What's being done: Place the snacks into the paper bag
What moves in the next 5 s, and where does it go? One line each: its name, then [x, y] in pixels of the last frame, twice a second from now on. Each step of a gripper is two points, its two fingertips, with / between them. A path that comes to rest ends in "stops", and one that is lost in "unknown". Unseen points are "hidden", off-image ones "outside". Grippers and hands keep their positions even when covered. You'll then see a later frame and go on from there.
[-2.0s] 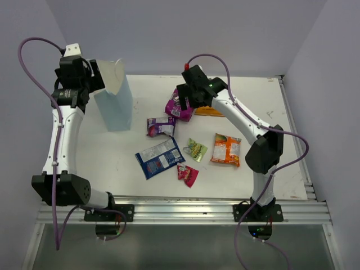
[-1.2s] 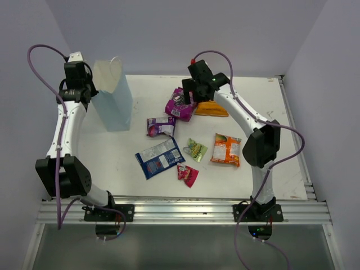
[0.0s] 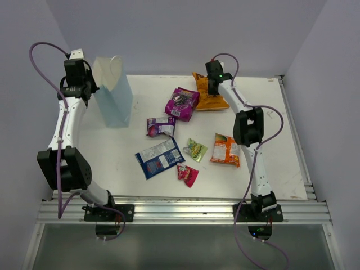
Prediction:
light blue paper bag: [113, 92] [114, 92] [117, 92] [120, 93] [123, 93] [124, 93] stops
large orange chip bag: [210, 93] [180, 57] [150, 39] [128, 29] [114, 36] [110, 60] [107, 55] [109, 61] [114, 70] stops
robot's left gripper: [91, 86]/[91, 86] [93, 85]/[93, 85] [96, 85]/[96, 85] [109, 87]/[109, 87] [112, 87]/[112, 87] [115, 88]/[115, 88] [119, 89]/[119, 89] [118, 90]/[118, 90] [114, 92]/[114, 92] [109, 92]/[109, 92] [108, 91]/[108, 91]
robot's right gripper: [215, 94]/[215, 94] [188, 54]/[188, 54] [158, 17]/[158, 17] [141, 24]/[141, 24] [125, 41]/[125, 41] [122, 59]/[122, 59] [120, 53]/[120, 53] [119, 62]/[119, 62] [123, 72]/[123, 72] [127, 74]/[127, 74] [117, 76]/[133, 71]

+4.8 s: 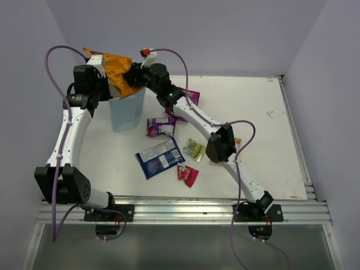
large orange chip bag: [115, 70] [114, 70] [111, 71] [113, 68] [116, 63] [120, 58] [118, 64] [113, 68] [114, 76] [116, 83] [116, 83]
robot's left gripper: [109, 91]/[109, 91] [108, 90]/[108, 90] [106, 90]/[106, 90] [108, 89]/[108, 89] [110, 90]/[110, 90] [113, 90]/[113, 90] [110, 90]/[110, 90] [103, 90]/[103, 90] [96, 88]/[96, 88] stops
robot's right gripper: [122, 76]/[130, 73] [118, 75]/[132, 70] [122, 78]/[125, 77] [126, 74]/[126, 74] [130, 66]/[130, 66] [132, 63]/[132, 63] [126, 78]/[126, 78] [118, 70]/[137, 62] [151, 56]/[171, 53] [183, 97]/[199, 94] [193, 99]/[203, 98]

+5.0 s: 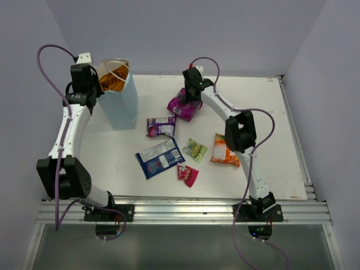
light blue paper bag: [118, 94] [118, 94] [119, 94] [126, 93] [132, 93] [133, 96] [129, 99] [124, 100] [121, 100] stops
large orange chip bag: [116, 83] [116, 83] [116, 83] [123, 83] [129, 84] [130, 89] hidden hidden hidden hidden hidden
magenta snack bag: [185, 104] [186, 104] [188, 95] [162, 67] [149, 46] [137, 56] [125, 74] [123, 82] [120, 89] [119, 94] [120, 95]
robot's left gripper: [95, 88]/[95, 88] [95, 88]/[95, 88] [98, 88]/[98, 88] [112, 87]/[112, 87] [123, 89]/[123, 89] [123, 93]/[123, 93] [121, 96]/[121, 96] [113, 95]/[113, 95] [96, 99]/[96, 99] [97, 99]/[97, 99] [100, 98]/[100, 98]
robot's right gripper: [193, 99]/[203, 98] [197, 102]/[197, 102] [190, 86]/[190, 86] [159, 53]/[159, 53] [149, 25]/[149, 25] [133, 43]/[133, 43] [125, 69]/[125, 69] [117, 76]/[127, 74] [151, 69]/[172, 66] [206, 137]/[224, 134] [225, 151]/[225, 151]

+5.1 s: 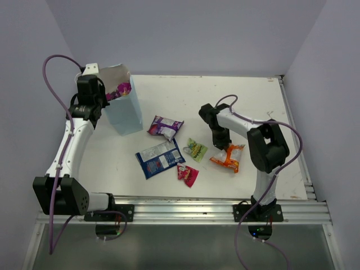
orange and white snack packet: [228, 156] [169, 74] [122, 71] [116, 70] [118, 92] [120, 94] stops
robot's right gripper: [225, 150]/[225, 150] [172, 67]/[172, 67] [122, 70]/[122, 70] [115, 64]/[115, 64] [107, 86]/[120, 85] [143, 84]/[161, 83] [166, 115]/[181, 113] [172, 124]/[184, 122] [178, 129]/[180, 129] [174, 133]/[185, 129] [177, 135]/[177, 135]

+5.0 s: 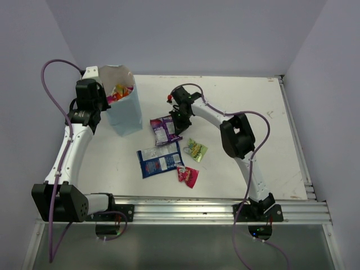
purple and white snack packet: [165, 130] [169, 107] [144, 63] [120, 84] [122, 93] [122, 90] stops
blue and white snack bag: [160, 160] [160, 160] [160, 160] [160, 160] [160, 160] [160, 160] [160, 160] [162, 159] [163, 122] [153, 74] [132, 68]
robot's right gripper: [177, 135]/[177, 135] [174, 108]/[174, 108] [147, 52]/[147, 52] [116, 65]/[116, 65] [116, 89]/[116, 89] [111, 88]/[126, 82] [158, 141]/[172, 130] [172, 157]/[180, 149] [179, 141]/[179, 141] [167, 56]/[167, 56] [129, 61]/[129, 61]

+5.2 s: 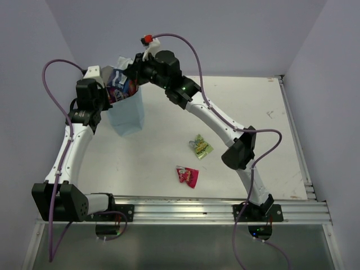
blue and white snack bag: [121, 75] [117, 85] [117, 83] [116, 85] [117, 83] [118, 83] [120, 82] [121, 83] [121, 83] [121, 85] [120, 92]
small green snack packet: [201, 147] [201, 147] [201, 147] [201, 147] [201, 147] [201, 147] [201, 147] [201, 147] [189, 123] [154, 85] [119, 105]
robot's right gripper: [124, 72]/[124, 72] [122, 96]/[122, 96] [122, 83]/[122, 83] [122, 96]/[122, 96] [123, 92]/[123, 92] [125, 96]/[125, 96] [133, 90]/[152, 81] [191, 149]/[207, 142] [198, 143]/[199, 143] [148, 57]/[150, 56] [118, 109]/[120, 109]

